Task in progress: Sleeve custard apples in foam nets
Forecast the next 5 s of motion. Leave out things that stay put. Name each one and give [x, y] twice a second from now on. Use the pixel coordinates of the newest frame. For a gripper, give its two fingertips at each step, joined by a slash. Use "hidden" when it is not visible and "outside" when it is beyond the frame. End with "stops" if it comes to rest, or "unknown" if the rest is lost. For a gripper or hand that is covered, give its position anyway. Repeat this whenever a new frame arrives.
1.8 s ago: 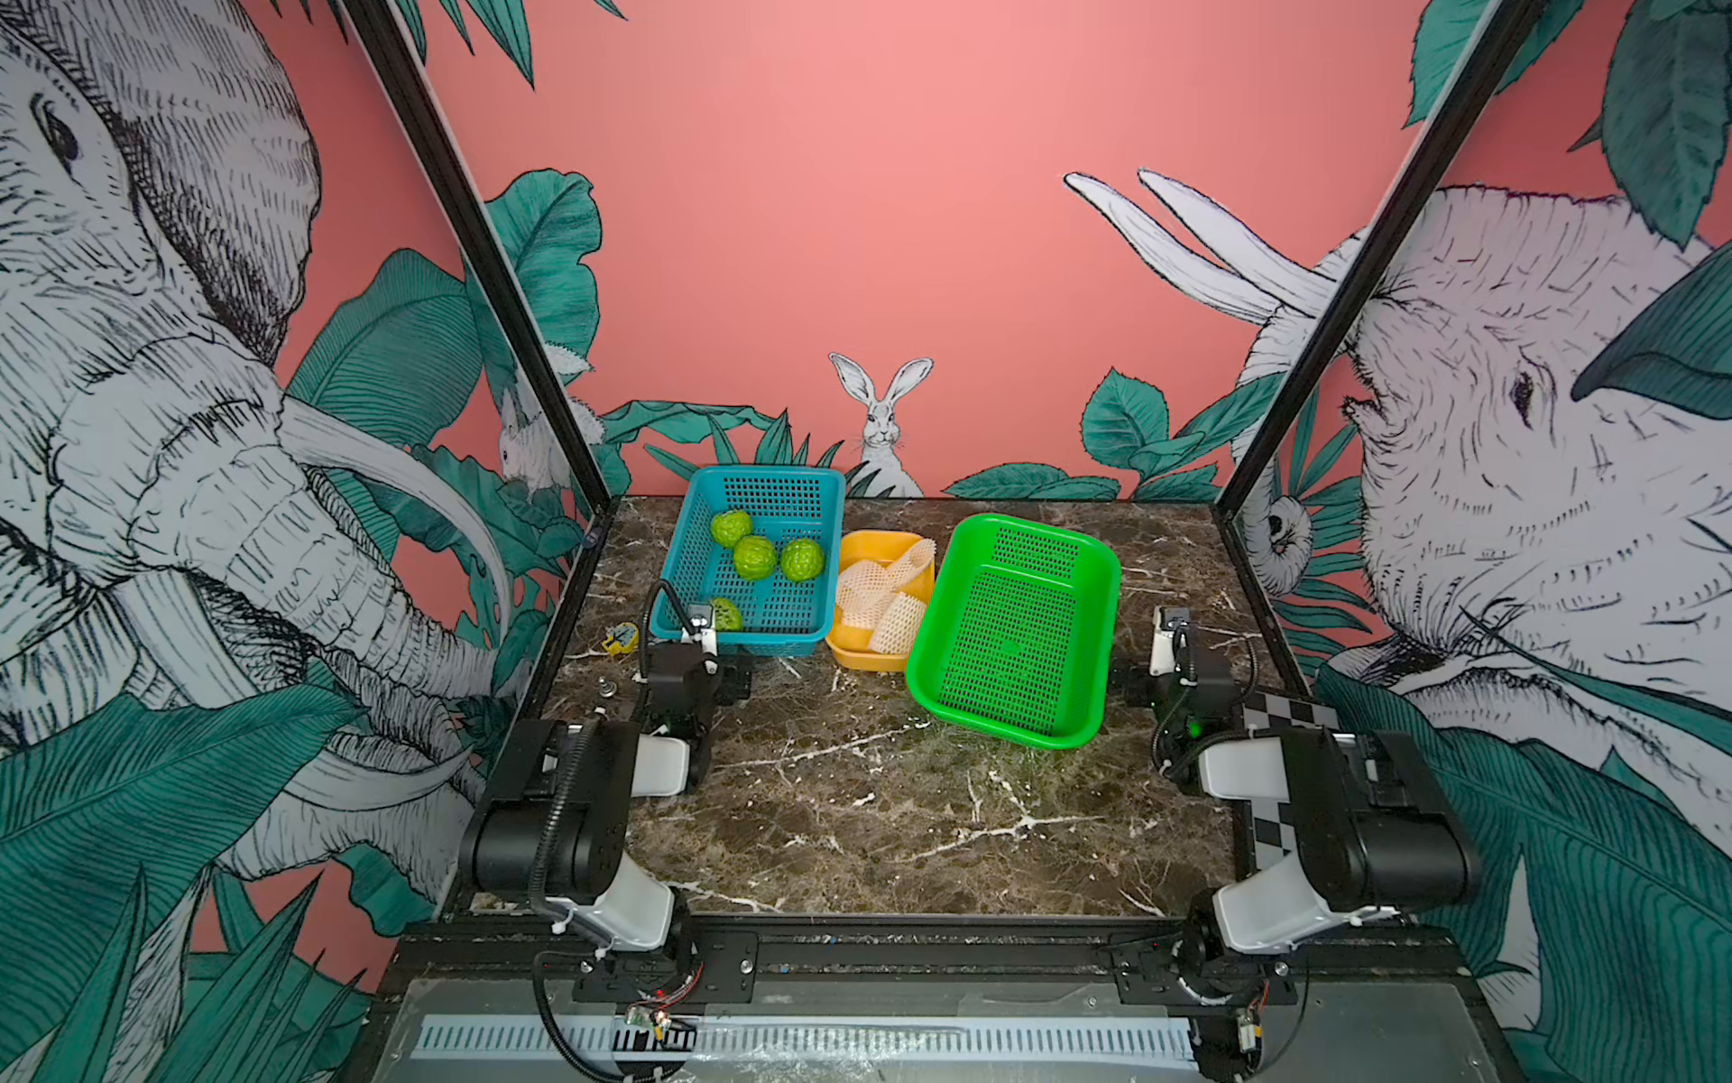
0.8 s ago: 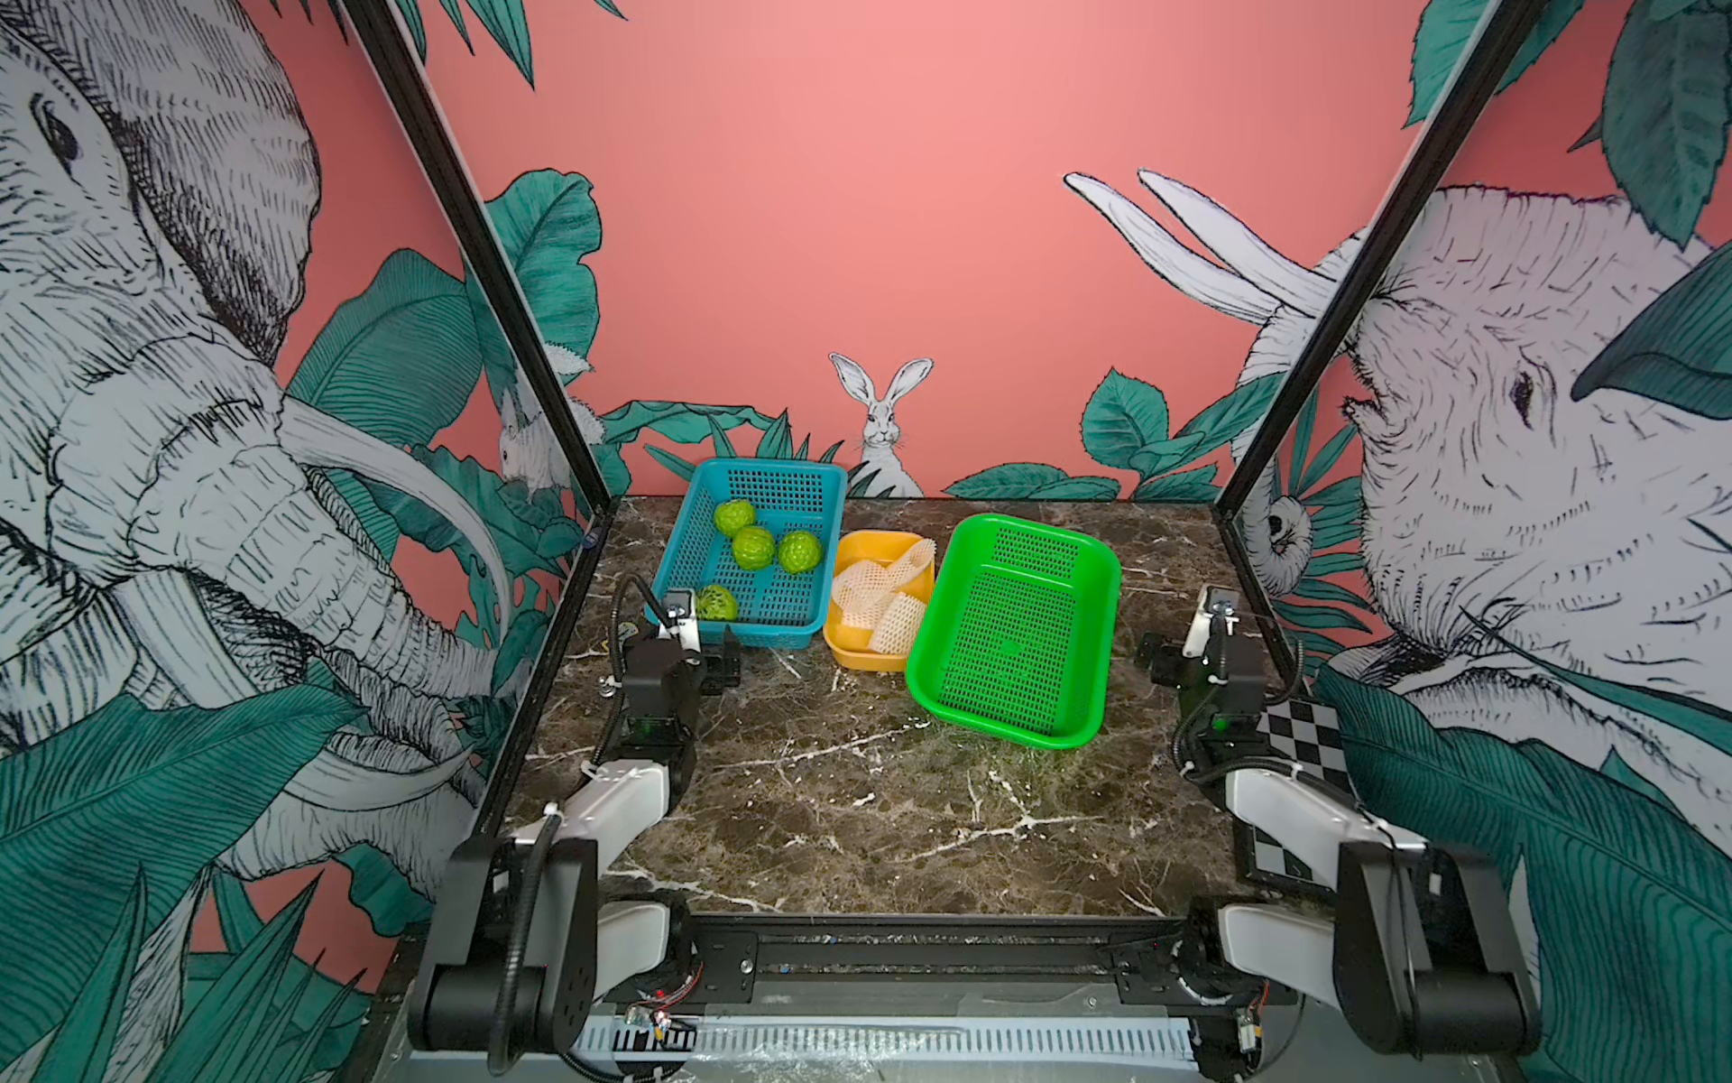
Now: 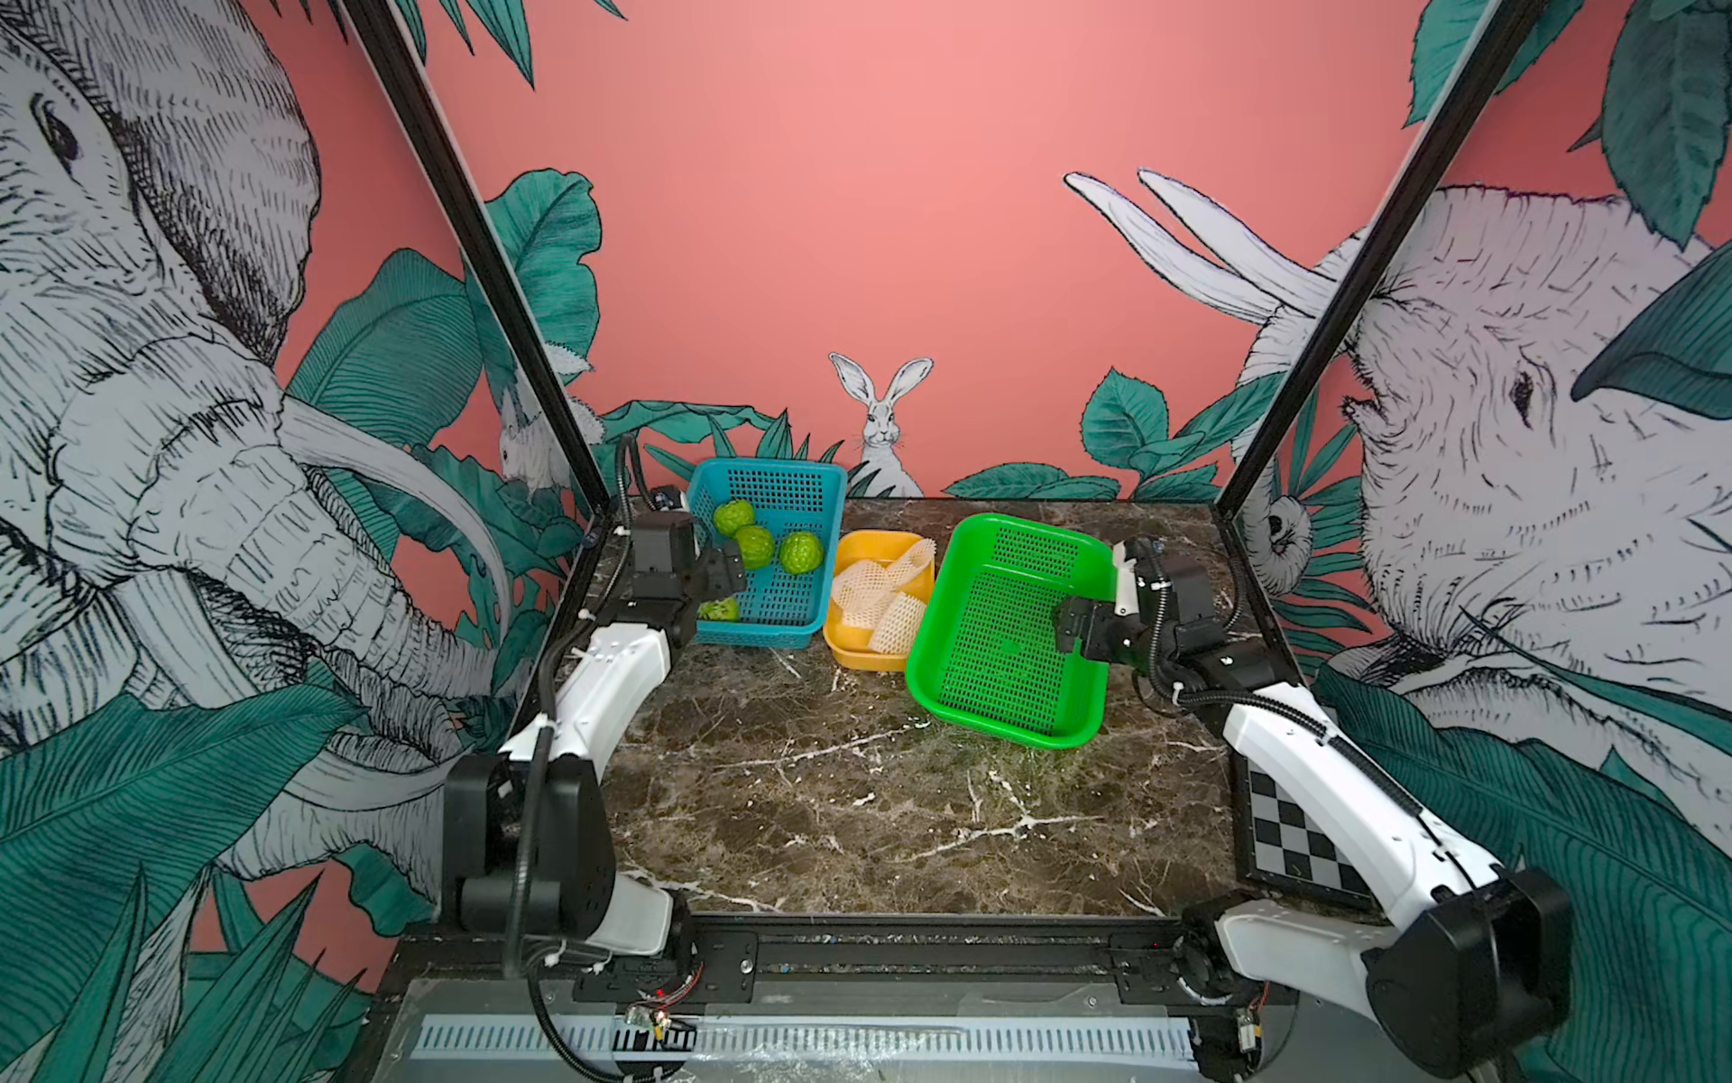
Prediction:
green custard apple: [717, 604] [723, 606] hidden [736, 579] hidden hidden hidden [904, 780] stops
green plastic basket: [1015, 628] [1015, 628] [1015, 628] [1015, 628] [1015, 627] [1015, 626] [1017, 621] [1027, 600] [1033, 586] stops
left gripper: [741, 588]/[741, 555] [747, 604]/[750, 577] [750, 617]/[752, 590] [759, 588]/[759, 559] [806, 650]/[809, 616] [864, 734]/[869, 697] [908, 791]/[915, 750] [900, 739]/[903, 696] [912, 651]/[915, 611] [920, 593]/[923, 556] [914, 592]/[918, 558]
right gripper: [1055, 644]/[1058, 604] [1028, 663]/[1020, 623] [1034, 666]/[1028, 625] [1043, 677]/[1037, 632] [1028, 716]/[1019, 674] [1007, 762]/[994, 724] [991, 791]/[976, 756] [993, 755]/[983, 717] [1005, 727]/[997, 692] [1011, 700]/[1002, 667] [1002, 669]/[992, 637]

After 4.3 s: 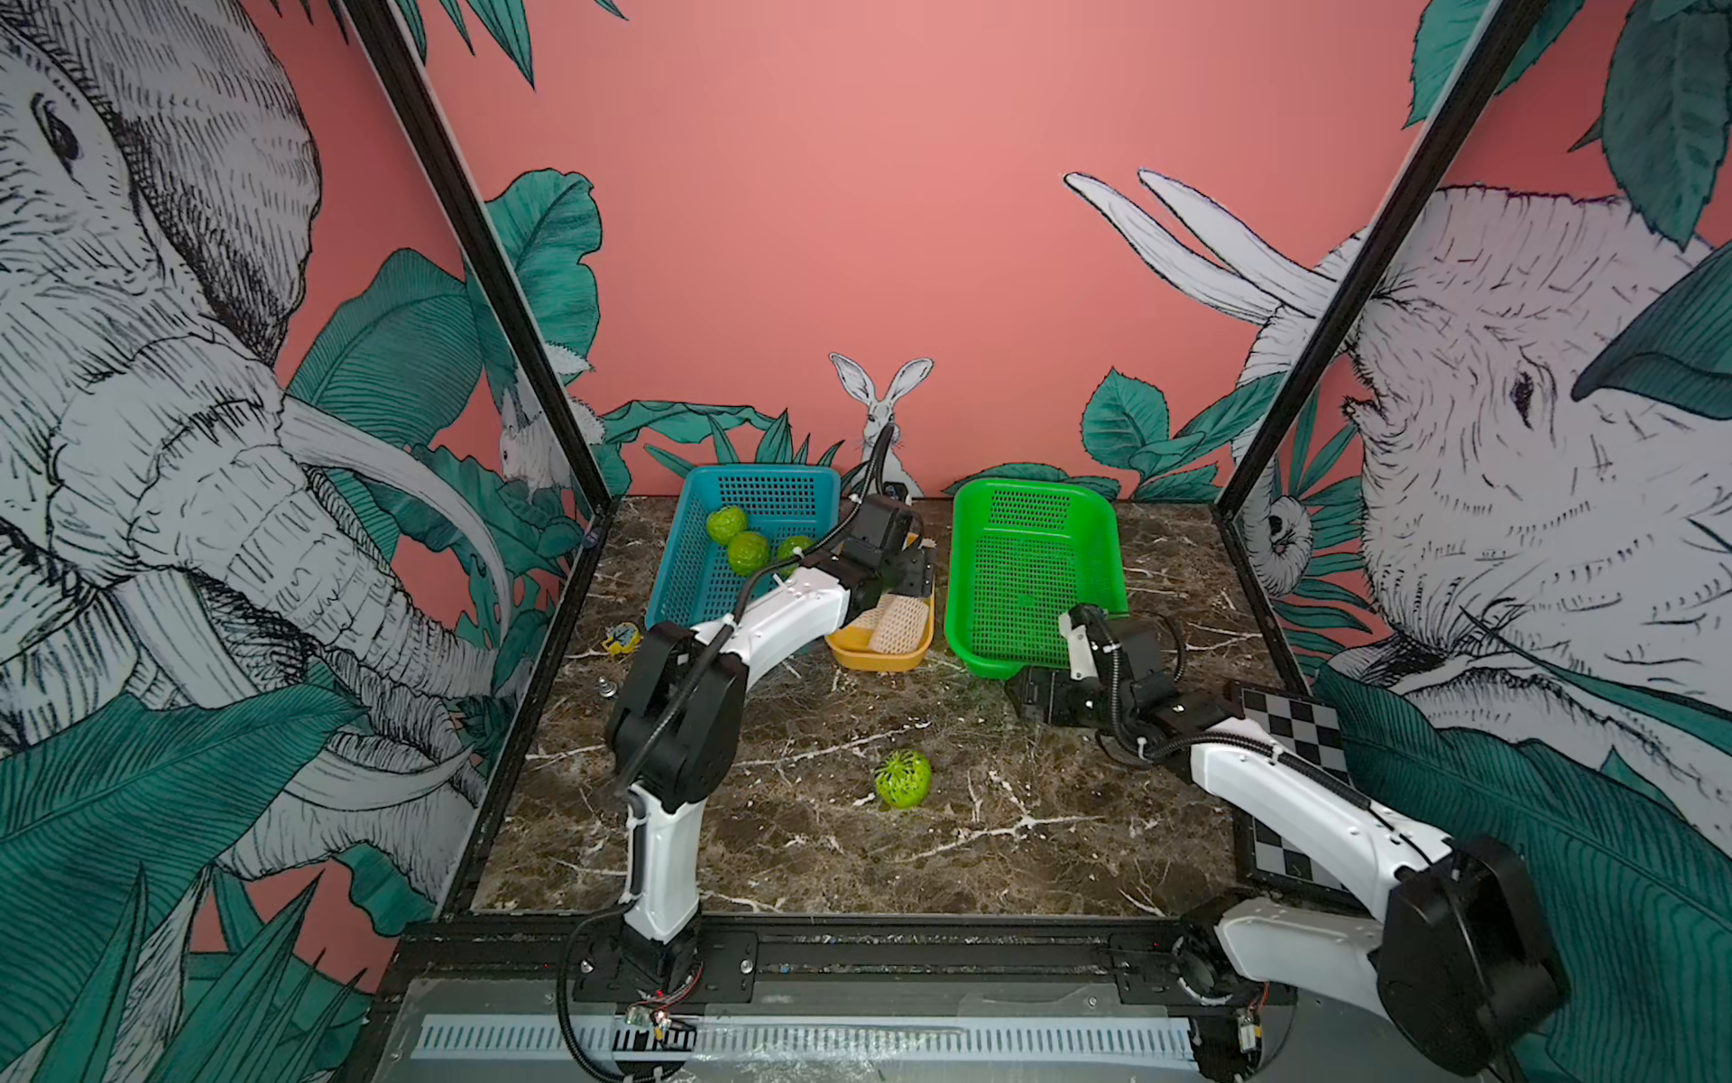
white foam net: [901, 571] [907, 571] [912, 571] [917, 571] [930, 590] [942, 609] [944, 611] [946, 615] stops
left gripper: [923, 593]/[926, 555] [917, 592]/[920, 557] [910, 591]/[915, 559] [904, 590]/[909, 560] [919, 615]/[923, 588] [934, 639]/[936, 615] [932, 639]/[936, 615] [928, 638]/[932, 613] stops
right gripper: [1015, 712]/[1007, 680] [1006, 681]/[996, 649] [997, 651]/[985, 618] [988, 620]/[974, 588] [974, 621]/[961, 589] [961, 623]/[947, 590] [961, 623]/[949, 598] [969, 631]/[961, 611] [979, 641]/[974, 621] stops

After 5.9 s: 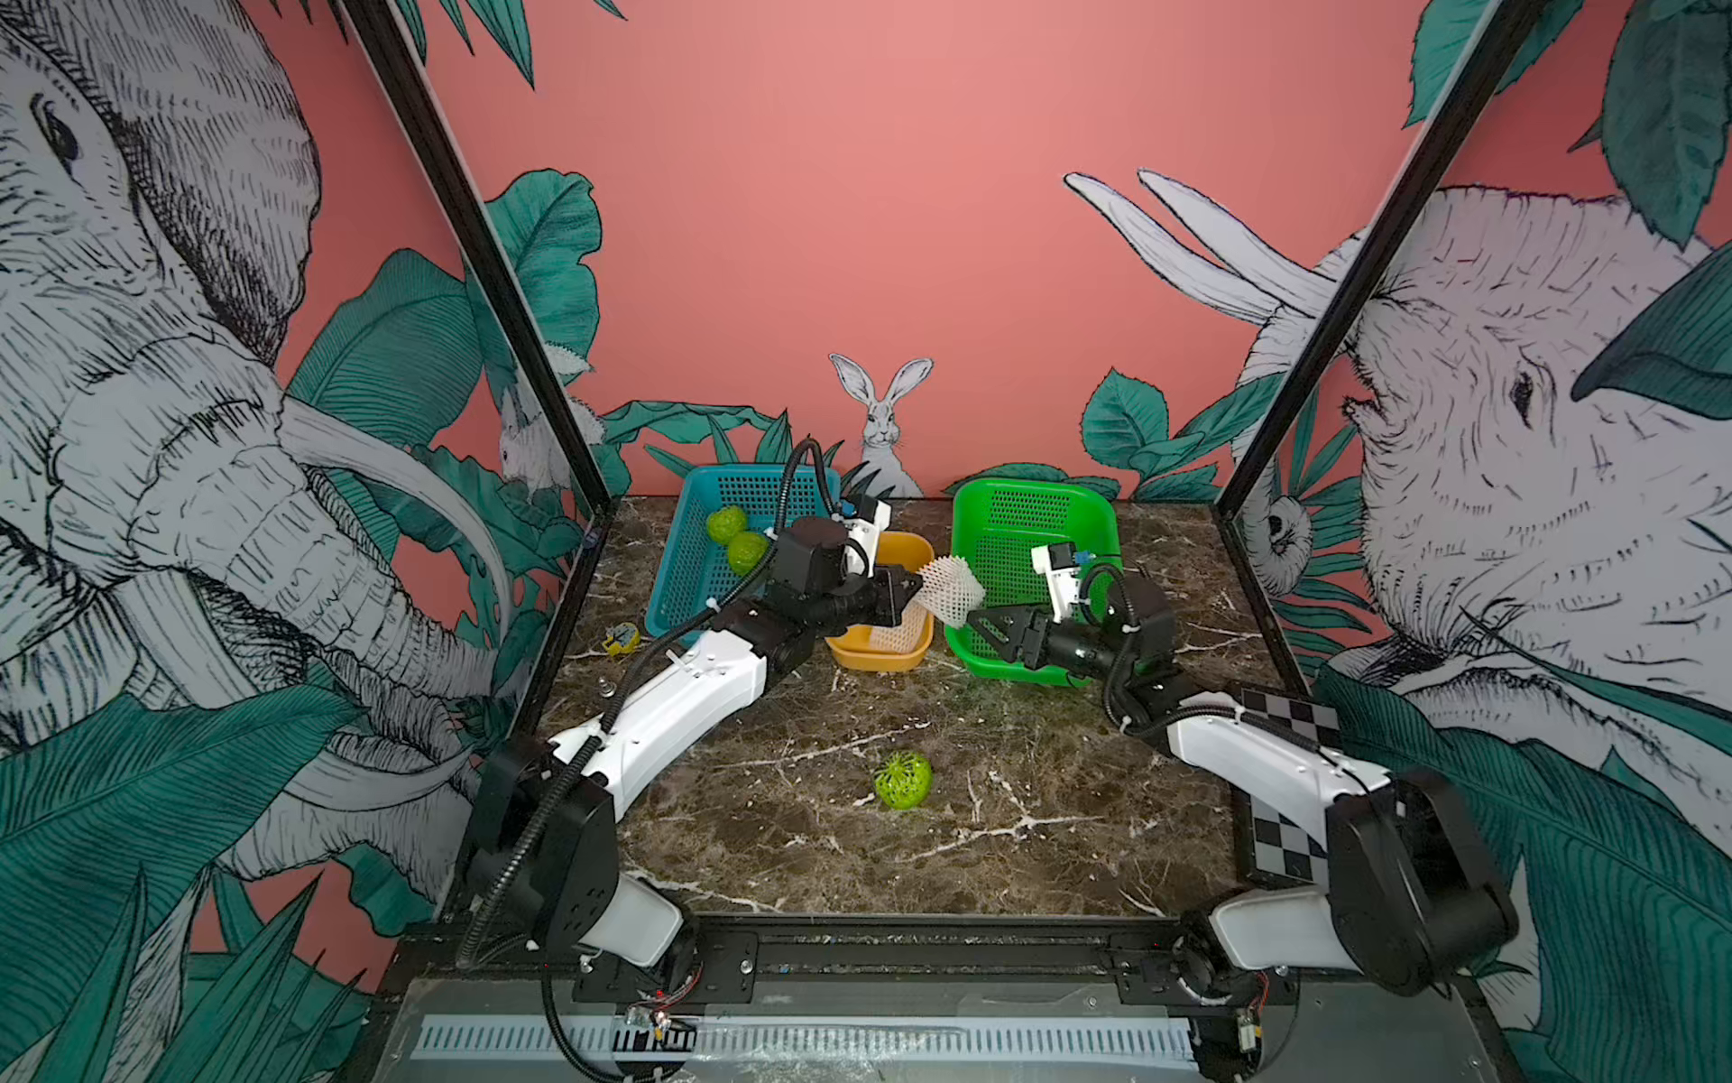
white foam net: [947, 590] [951, 584] [944, 584] [943, 595] [962, 659] [968, 754] [952, 780] [937, 768] stops
left gripper: [917, 596]/[920, 577] [915, 592]/[918, 575] [907, 592]/[909, 574] [891, 625]/[902, 592] [866, 690]/[880, 655] [856, 771]/[861, 727] [859, 803]/[862, 758] [875, 798]/[877, 753] [877, 792]/[880, 744] stops
right gripper: [982, 642]/[969, 615] [977, 626]/[963, 603] [969, 630]/[956, 606] [970, 636]/[959, 616] [982, 688]/[972, 674] [987, 773]/[979, 759] [969, 797]/[961, 786] [949, 786]/[941, 775] stops

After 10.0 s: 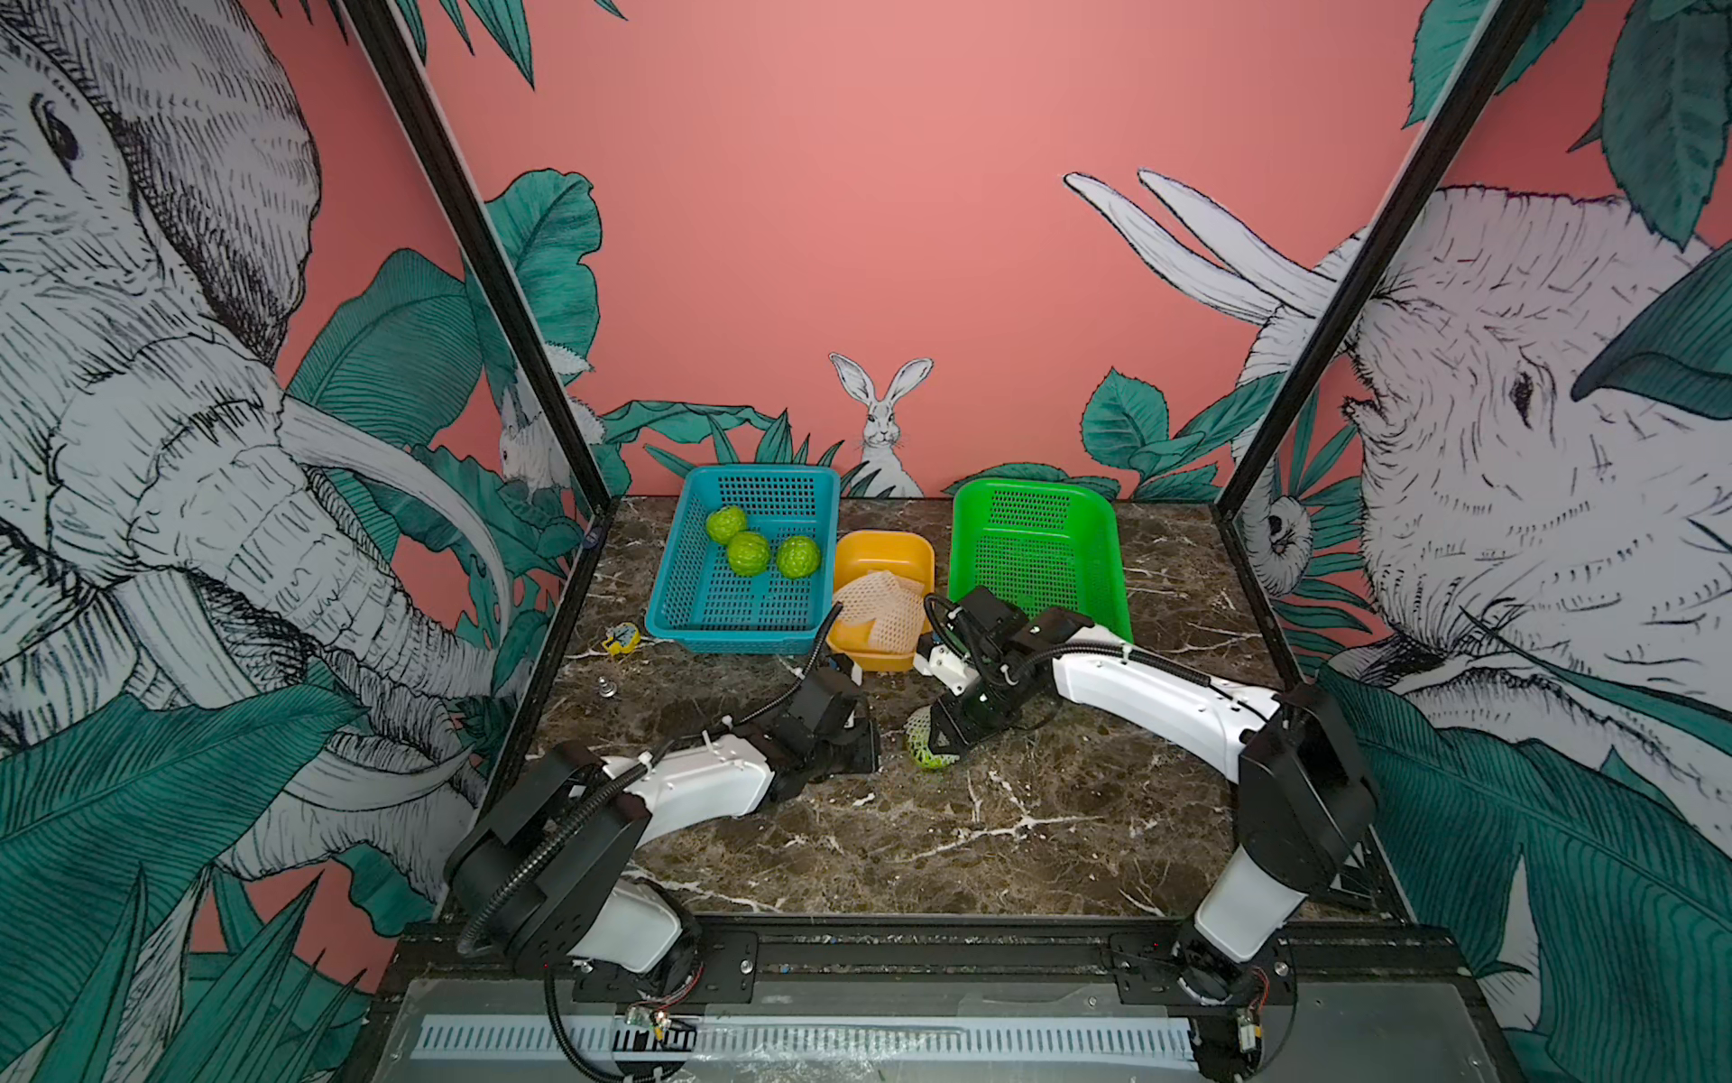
left gripper: [874, 772]/[877, 726] [877, 766]/[879, 721] [880, 760]/[881, 716] [883, 761]/[883, 717] [878, 782]/[880, 736] [869, 772]/[870, 729] [899, 743]/[904, 703] [923, 723]/[933, 685] [927, 734]/[941, 701] [918, 745]/[934, 711] [904, 752]/[918, 716]
right gripper: [936, 753]/[928, 739] [938, 740]/[930, 726] [940, 727]/[932, 713] [942, 719]/[934, 706] [941, 729]/[933, 716] [938, 736]/[929, 721] [966, 726]/[954, 706] [985, 718]/[971, 695] [970, 722]/[956, 703] stops

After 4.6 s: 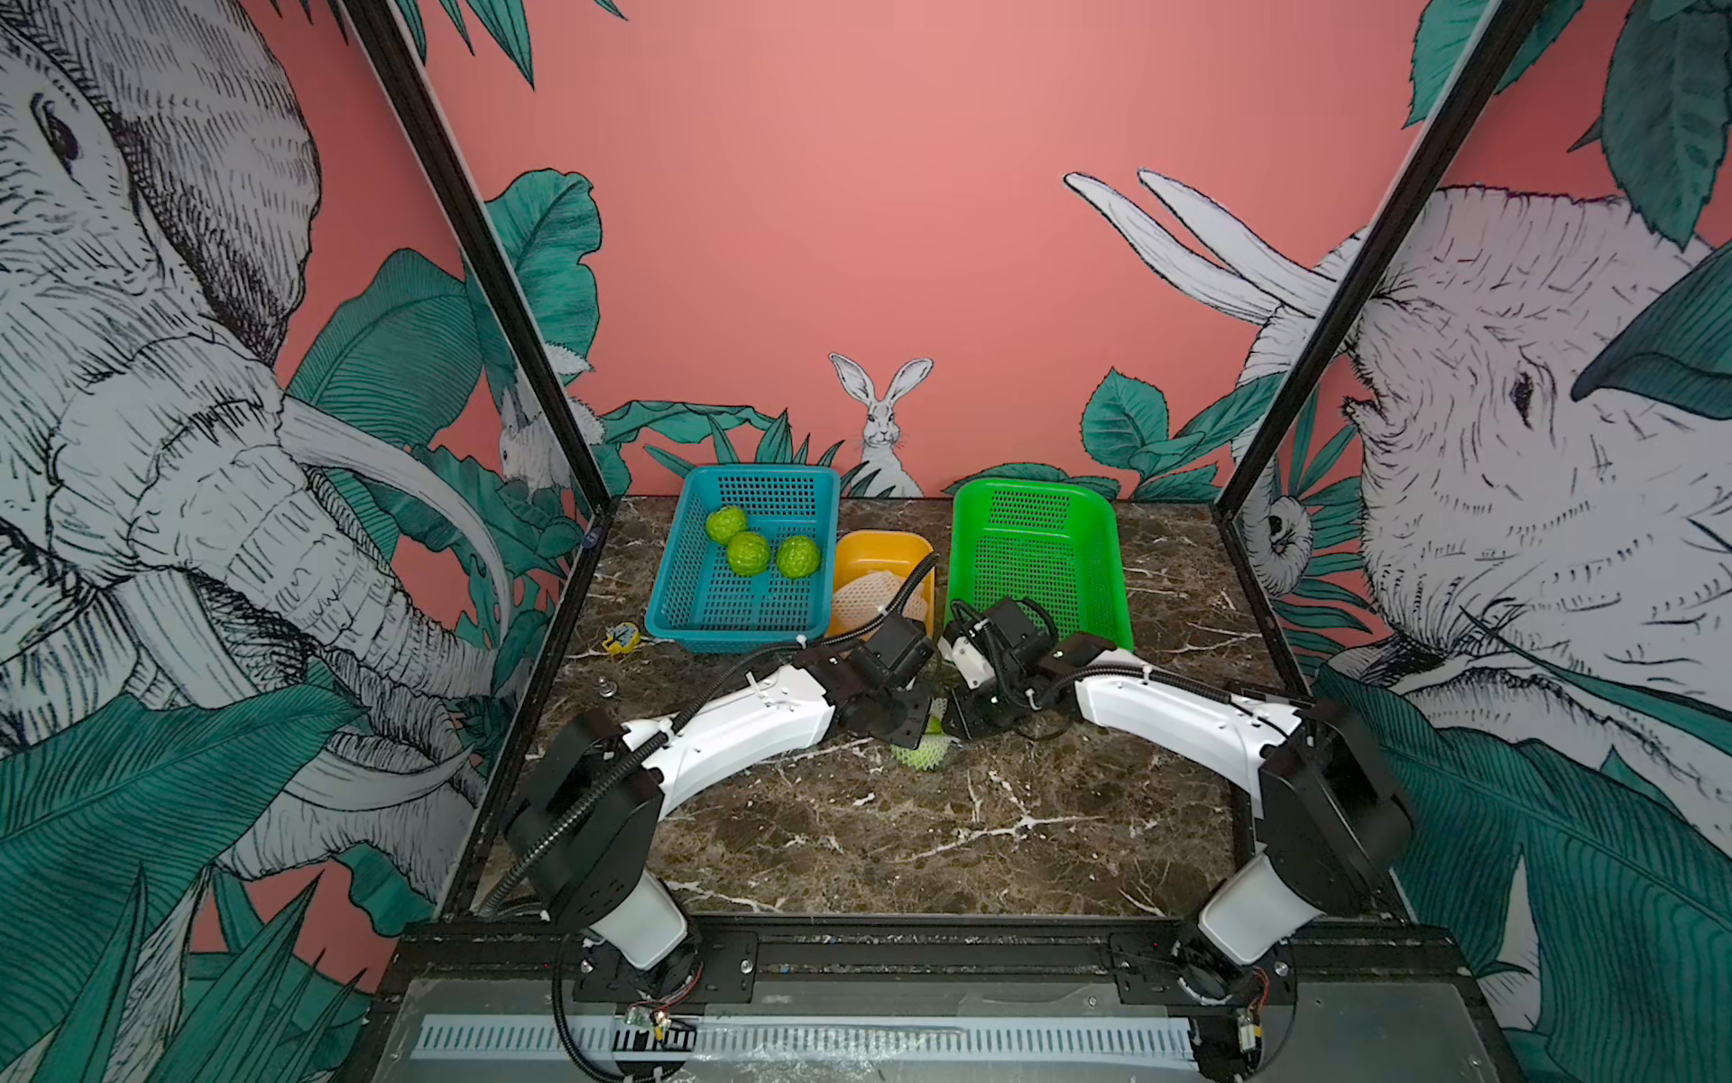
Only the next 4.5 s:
left gripper: [915, 747]/[931, 712] [901, 753]/[915, 717] [899, 764]/[917, 726] [905, 752]/[924, 712] [902, 752]/[921, 711] [897, 754]/[916, 713] [892, 754]/[912, 714] [890, 748]/[909, 708] [890, 738]/[909, 698] [890, 719]/[907, 683]

